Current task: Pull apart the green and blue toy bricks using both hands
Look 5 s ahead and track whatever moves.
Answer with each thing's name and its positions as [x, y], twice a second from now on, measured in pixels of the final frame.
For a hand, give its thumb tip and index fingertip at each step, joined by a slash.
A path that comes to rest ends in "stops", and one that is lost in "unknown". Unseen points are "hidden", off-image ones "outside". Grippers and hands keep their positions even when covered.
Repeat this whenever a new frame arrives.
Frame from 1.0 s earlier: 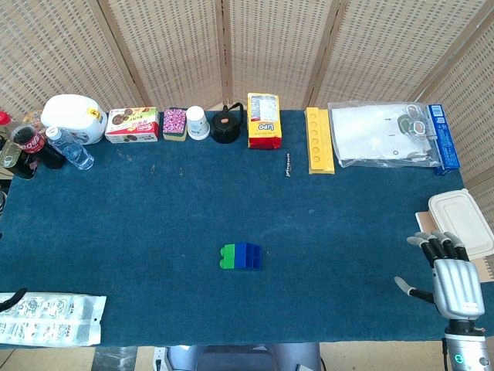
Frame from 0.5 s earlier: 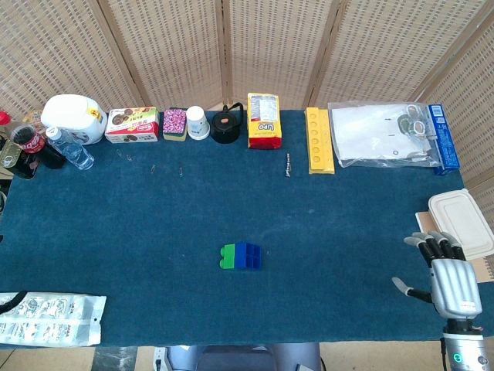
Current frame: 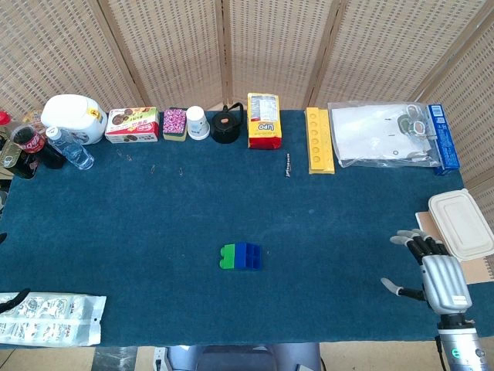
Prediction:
blue toy brick: [247, 256] [247, 256] [247, 256] [247, 256] [247, 256] [243, 257] [240, 257] [242, 260] [244, 263] [247, 265] [248, 266]
left robot hand: [29, 290]/[6, 234] [32, 284]/[11, 228] [27, 279]/[6, 223] [20, 280]/[0, 224] [15, 281]/[0, 226] [14, 282]/[0, 227] [38, 279]/[29, 227] [102, 269]/[108, 229] [168, 262]/[178, 233] [204, 268]/[216, 240] [216, 273]/[229, 247]
right robot hand: [382, 280]/[391, 240] [320, 279]/[313, 228] [281, 278]/[269, 229] [264, 278]/[253, 233] [257, 275]/[250, 241] [249, 273]/[247, 243] [245, 274]/[247, 242] [249, 279]/[253, 243] [252, 282]/[256, 245] [255, 283]/[258, 245] [257, 285]/[260, 246]

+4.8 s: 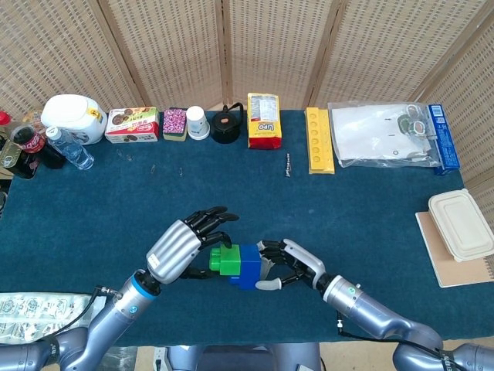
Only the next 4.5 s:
green toy brick: [225, 260] [227, 259] [225, 259] [205, 260] [171, 256] [160, 251] [176, 246] [214, 253] [249, 270] [244, 287]
blue toy brick: [248, 266] [249, 265] [249, 264] [251, 260] [265, 251] [275, 249] [273, 244] stops
left robot hand: [216, 274]/[229, 247] [217, 272]/[228, 248] [216, 271]/[225, 249] [194, 271]/[205, 249] [161, 267]/[172, 246] [152, 261]/[161, 241] [168, 254]/[176, 237] [178, 251]/[196, 217] [154, 244]/[171, 194] [81, 260]/[73, 204]
right robot hand: [256, 285]/[259, 246] [258, 284]/[261, 246] [261, 281]/[260, 244] [268, 274]/[263, 241] [278, 265]/[276, 235] [284, 263]/[283, 233] [287, 259]/[283, 217] [303, 250]/[299, 197] [333, 233]/[338, 182] [364, 228]/[375, 183]

